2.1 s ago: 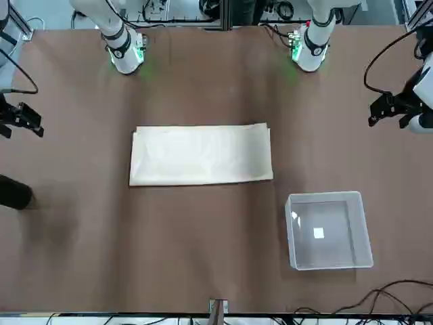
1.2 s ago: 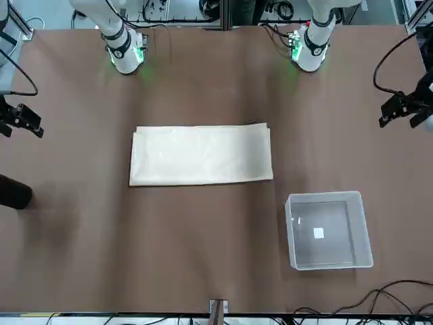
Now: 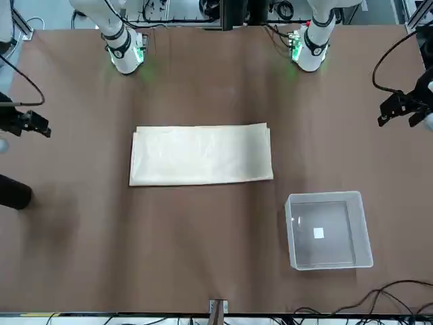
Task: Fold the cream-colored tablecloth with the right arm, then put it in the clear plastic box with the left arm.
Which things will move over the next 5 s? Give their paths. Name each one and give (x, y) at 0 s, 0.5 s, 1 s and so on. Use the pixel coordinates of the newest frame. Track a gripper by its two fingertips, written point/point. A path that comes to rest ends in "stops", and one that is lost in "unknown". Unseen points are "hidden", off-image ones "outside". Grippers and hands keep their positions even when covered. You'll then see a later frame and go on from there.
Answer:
left gripper: (49, 137)/(19, 136) (70, 150)/(63, 147) (78, 161)/(77, 157) (90, 165)/(89, 161) (104, 168)/(103, 164) (117, 171)/(113, 176) (125, 165)/(123, 170) (131, 161)/(130, 166) (136, 161)/(134, 166) (140, 162)/(137, 165) (143, 162)/(139, 165)

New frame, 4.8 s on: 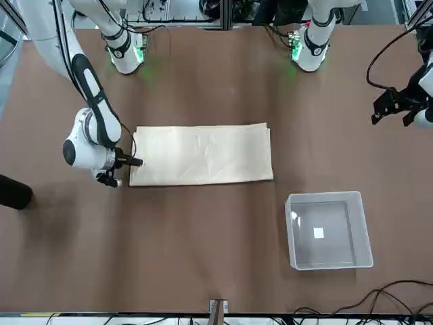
left gripper: (143, 162)/(139, 165) (142, 161)/(140, 164) (142, 160)/(140, 163) (141, 160)/(140, 162) (140, 159)/(139, 162) (140, 160)/(138, 162) (137, 157)/(136, 160) (135, 154)/(133, 157) (138, 148)/(137, 151) (141, 141)/(140, 145) (149, 134)/(148, 137)

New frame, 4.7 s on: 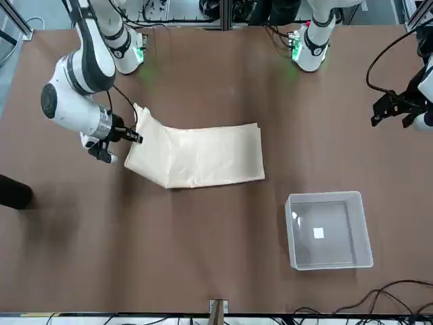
cream-colored tablecloth: (196, 152) (199, 151) (202, 149) (206, 148) (211, 146) (216, 147) (221, 148) (223, 150) (224, 152) stops
left gripper: (143, 139)/(141, 142) (153, 131)/(152, 134) (164, 123)/(162, 126) (175, 114)/(173, 118) (188, 118)/(186, 121) (201, 125)/(199, 128) (212, 127)/(210, 131) (223, 133)/(221, 136) (233, 138)/(230, 140) (238, 140)/(235, 143) (240, 141)/(237, 145)

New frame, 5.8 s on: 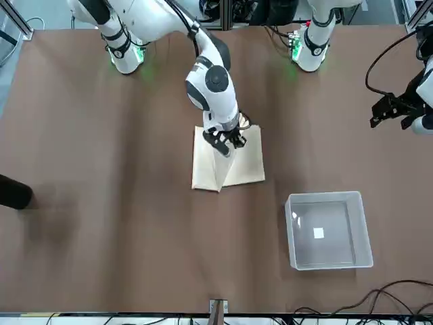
left gripper: (244, 144)/(241, 147) (248, 144)/(243, 147) (253, 143)/(248, 148) (234, 153)/(228, 158) (206, 167)/(199, 170) (159, 182)/(154, 186) (110, 187)/(106, 193) (67, 183)/(64, 189) (34, 174)/(30, 179) (16, 150)/(5, 150) (24, 134)/(0, 129)
right gripper: (371, 127)/(403, 129) (371, 128)/(403, 130) (371, 128)/(403, 130) (360, 123)/(387, 126) (339, 117)/(362, 121) (304, 121)/(322, 125) (280, 145)/(291, 146) (265, 164)/(270, 162) (254, 168)/(258, 165) (252, 168)/(256, 165) (249, 170)/(253, 167)

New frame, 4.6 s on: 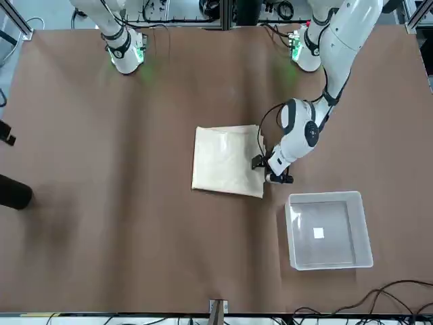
cream-colored tablecloth: (229, 160) (229, 160) (229, 162) (239, 160) (252, 155) (253, 150) (246, 147) (237, 147) (231, 148) (227, 148) (226, 149)
left gripper: (14, 145)/(0, 143) (27, 131)/(0, 126) (29, 131)/(0, 127) (33, 132)/(1, 129) stops
right gripper: (252, 169)/(256, 165) (248, 170)/(252, 167) (251, 172)/(253, 169) (264, 168)/(265, 165) (270, 156)/(272, 153) (257, 144)/(259, 142) (239, 140)/(241, 139) (224, 144)/(226, 143) (214, 148)/(216, 147) (212, 154)/(216, 152) (206, 168)/(213, 165)

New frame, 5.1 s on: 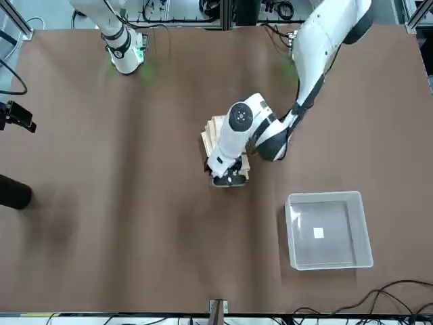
left gripper: (35, 132)/(3, 130) (35, 132)/(3, 130) (35, 133)/(3, 131) (37, 133)/(6, 131) (37, 133)/(7, 131) (37, 133)/(6, 131) (30, 132)/(0, 128) (32, 123)/(1, 122) stops
right gripper: (205, 171)/(212, 169) (226, 172)/(232, 173) (244, 175)/(247, 172) (249, 168)/(251, 165) (247, 162)/(251, 160) (245, 158)/(252, 160) (242, 155)/(248, 160) (239, 159)/(246, 161) (237, 162)/(242, 163) (235, 165)/(238, 164) (236, 169)/(239, 168)

